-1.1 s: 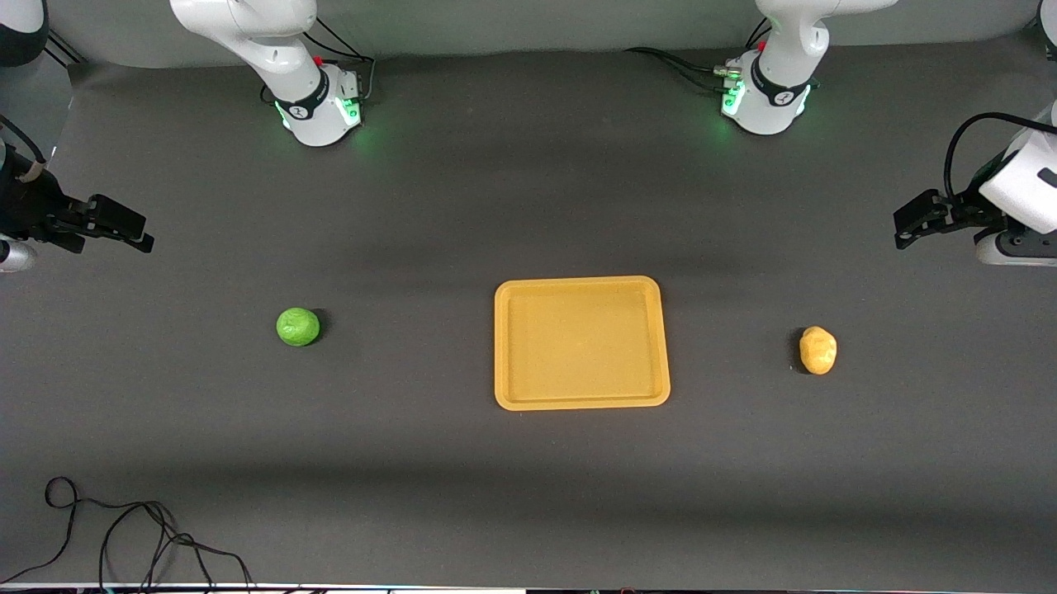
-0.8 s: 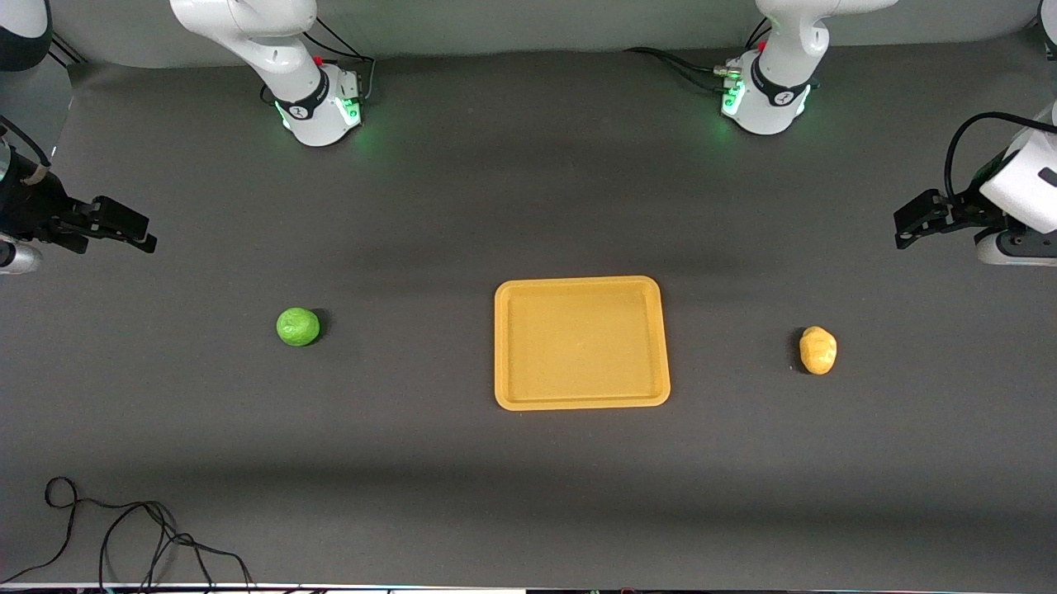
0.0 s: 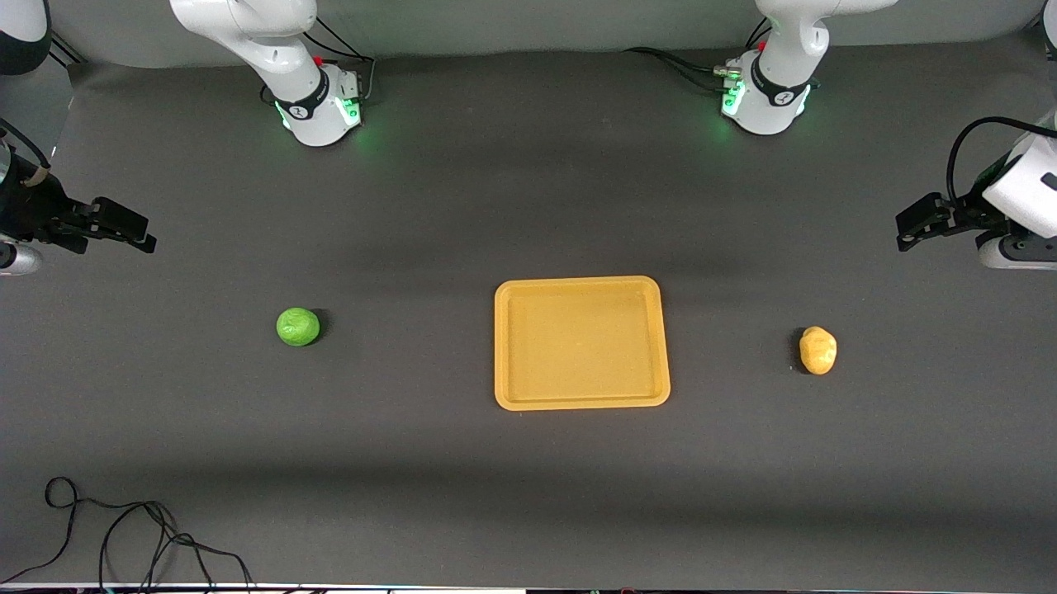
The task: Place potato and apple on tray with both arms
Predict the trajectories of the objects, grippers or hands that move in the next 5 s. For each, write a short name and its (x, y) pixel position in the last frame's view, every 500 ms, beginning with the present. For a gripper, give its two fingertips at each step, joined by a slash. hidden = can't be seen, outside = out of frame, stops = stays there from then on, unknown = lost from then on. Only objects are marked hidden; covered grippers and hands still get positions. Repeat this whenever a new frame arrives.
green apple: (297, 327) (297, 327) (297, 327) (297, 327) (297, 327) (297, 327) (297, 327) (295, 327) (285, 325) (310, 310) (408, 309)
yellow potato: (817, 350) (817, 350) (817, 350) (817, 350) (817, 350) (817, 350) (805, 346) (750, 327) hidden hidden hidden
robot's left gripper: (904, 245)/(976, 246) (905, 247)/(977, 248) (882, 278)/(948, 279) (827, 321)/(882, 322) (799, 355)/(846, 356) (798, 355)/(839, 356) (806, 356)/(836, 355) (716, 329)/(747, 323) (626, 320)/(655, 312) (617, 336)/(646, 329) (619, 344)/(663, 333)
robot's right gripper: (89, 247)/(151, 247) (99, 256)/(160, 256) (155, 295)/(210, 292) (200, 322)/(250, 319) (235, 324)/(281, 322) (261, 322)/(303, 320) (274, 324)/(315, 322) (281, 330)/(314, 329) (263, 324)/(299, 323) (282, 306)/(322, 309) (386, 304)/(427, 311)

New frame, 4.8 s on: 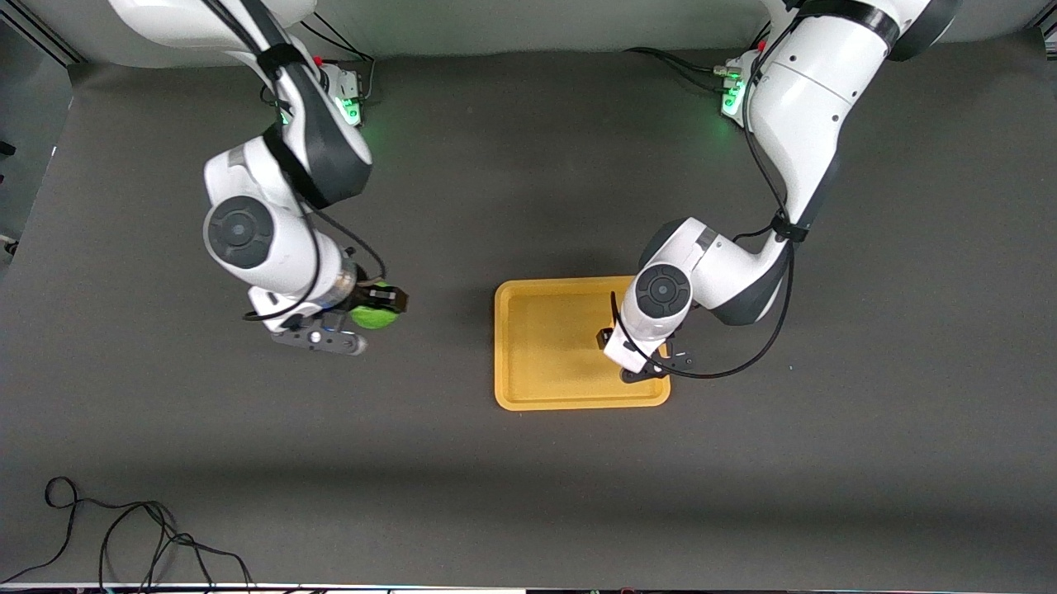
green apple: (373, 305) (471, 317) (508, 327) (545, 337) (560, 342) stops
robot's left gripper: (614, 342)/(656, 331) (686, 343)/(738, 333) (852, 319)/(918, 320) (896, 276)/(970, 279) (899, 268)/(974, 270) (916, 266)/(987, 270) (911, 262)/(983, 267) (910, 262)/(981, 267) (905, 260)/(977, 266) stops
robot's right gripper: (351, 302)/(392, 307) (452, 313)/(493, 317) (537, 322)/(575, 323) (540, 331)/(575, 333) (533, 337)/(568, 340) (538, 340)/(573, 343) (538, 338)/(576, 342) (538, 338)/(583, 341) (457, 332)/(509, 340) (282, 308)/(337, 315) (144, 270)/(201, 278)

